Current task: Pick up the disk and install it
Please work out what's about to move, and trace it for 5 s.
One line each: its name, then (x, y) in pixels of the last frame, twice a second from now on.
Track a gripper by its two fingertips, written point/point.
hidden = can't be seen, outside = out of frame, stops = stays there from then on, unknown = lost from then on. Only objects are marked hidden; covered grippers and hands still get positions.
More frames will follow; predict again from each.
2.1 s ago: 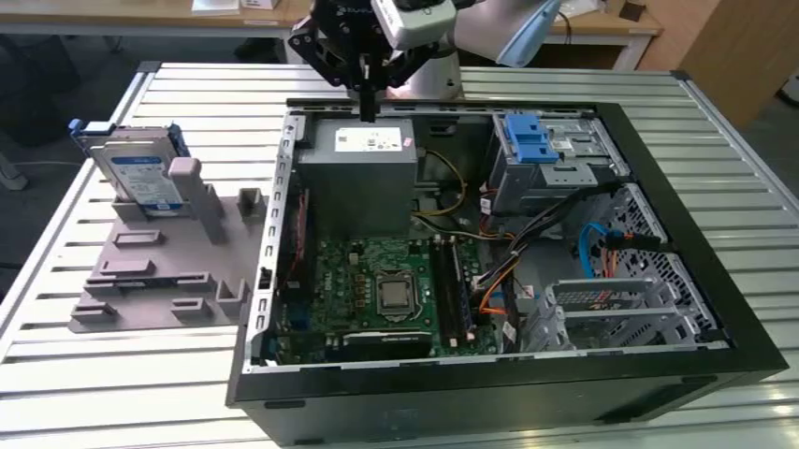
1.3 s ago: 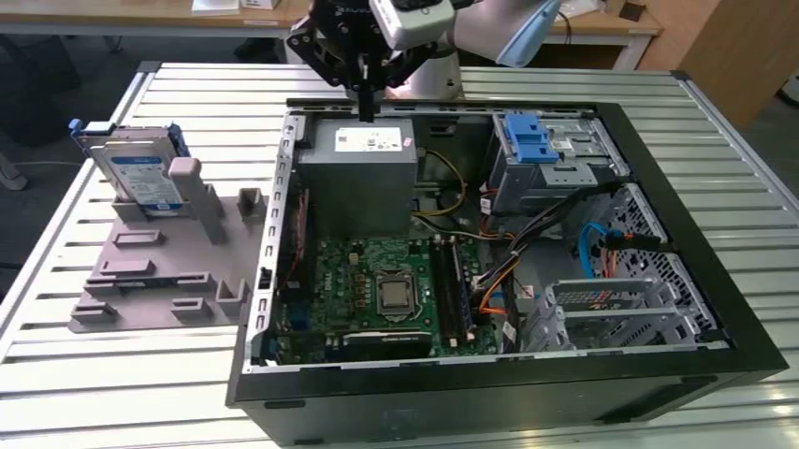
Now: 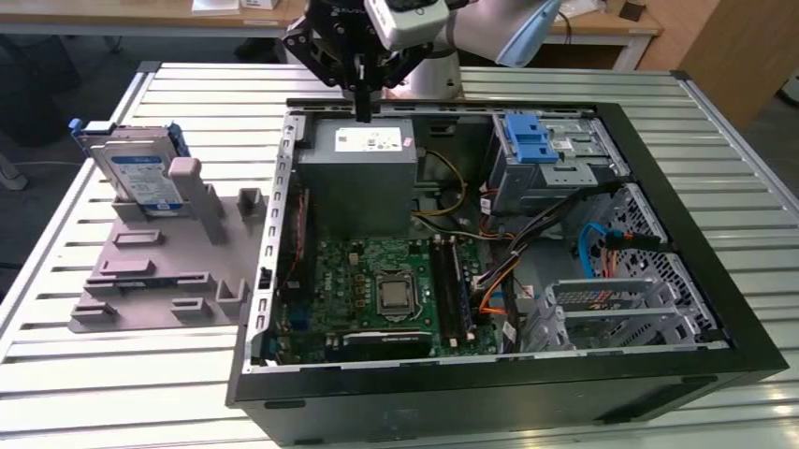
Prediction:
black robot gripper: (360, 120)/(367, 120) (356, 121)/(364, 121) (349, 121)/(357, 121) (341, 121)/(348, 121) (335, 122)/(342, 122) (328, 122)/(336, 122) (324, 122)/(331, 122) (318, 122)/(326, 122) (315, 122)/(323, 122) stops

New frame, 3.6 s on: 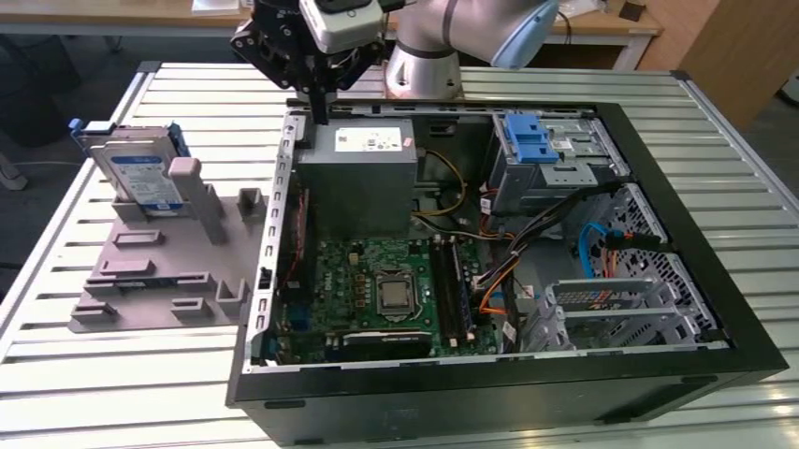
black robot gripper: (317, 122)/(325, 122) (315, 123)/(322, 123) (313, 123)/(320, 123) (311, 123)/(318, 123) (309, 123)/(316, 123) (306, 123)/(314, 123) (304, 123)/(311, 123) (302, 123)/(310, 123) (300, 123)/(308, 123) stops

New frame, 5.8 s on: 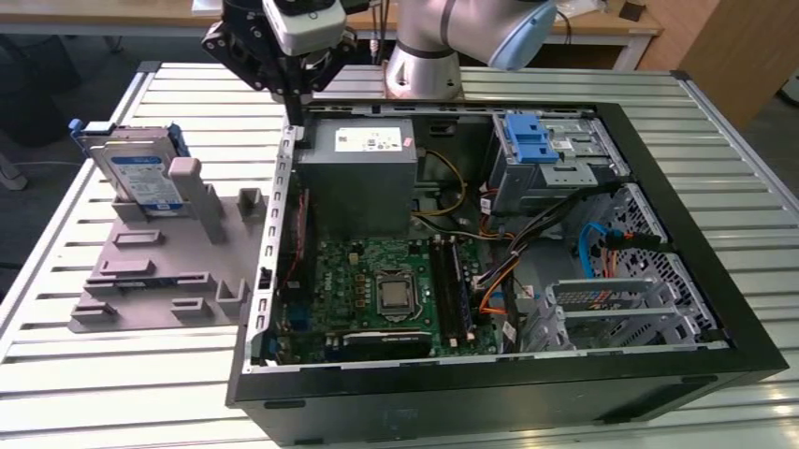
black robot gripper: (292, 125)/(300, 125) (290, 125)/(298, 125) (289, 125)/(296, 125) (287, 125)/(295, 125) (285, 125)/(293, 125) (283, 125)/(291, 125) (281, 125)/(288, 125) (279, 125)/(286, 125) stops

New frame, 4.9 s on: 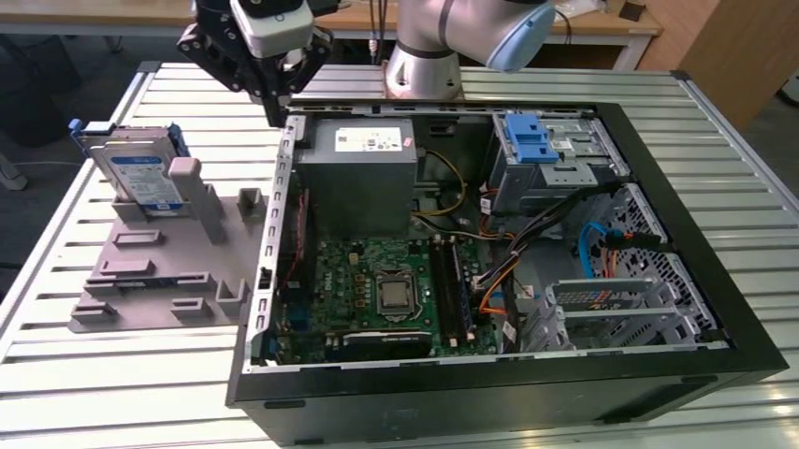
black robot gripper: (273, 126)/(281, 126) (271, 126)/(279, 126) (269, 126)/(277, 126) (267, 126)/(274, 126) (265, 127)/(272, 127) (262, 127)/(270, 127) (260, 127)/(267, 127) (258, 127)/(265, 127) (255, 127)/(263, 127) stops

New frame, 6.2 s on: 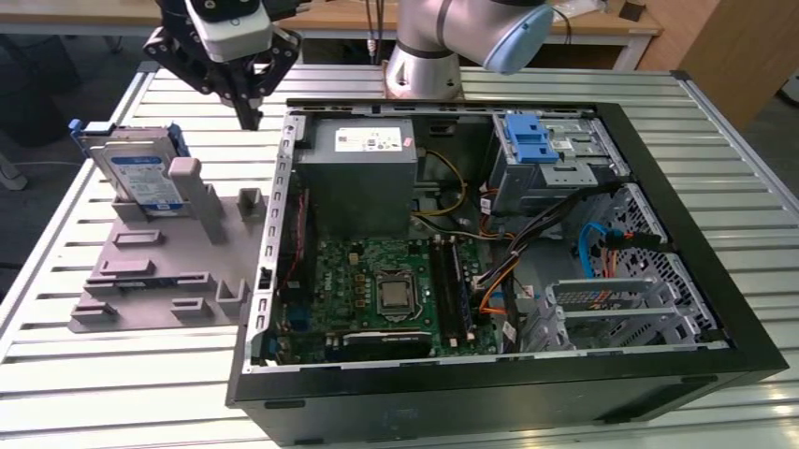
black robot gripper: (246, 128)/(253, 128) (244, 128)/(251, 128) (238, 128)/(246, 128) (233, 129)/(240, 129) (227, 130)/(235, 130) (222, 130)/(230, 130) (217, 130)/(225, 130) (212, 131)/(220, 131) (207, 131)/(216, 131) (203, 131)/(212, 131) (199, 132)/(208, 132)

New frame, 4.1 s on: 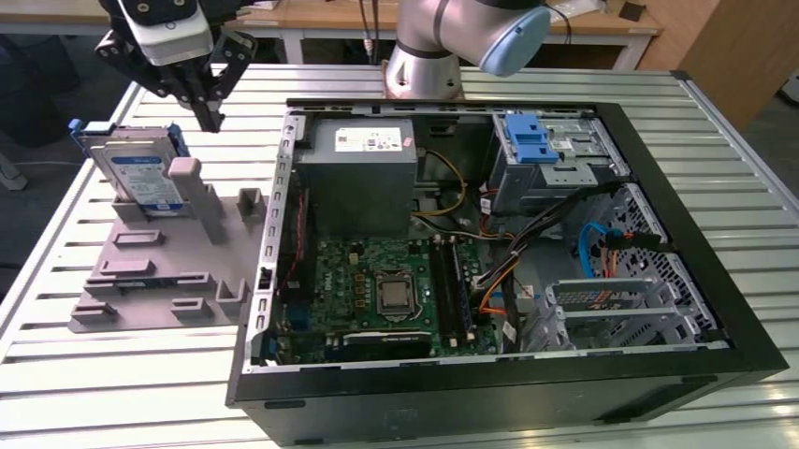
black robot gripper: (206, 131)/(215, 131) (202, 131)/(211, 131) (199, 132)/(208, 132) (195, 132)/(204, 132) (192, 132)/(200, 132) (188, 132)/(197, 132) (185, 132)/(193, 132) (181, 132)/(190, 132) (177, 133)/(186, 133) stops

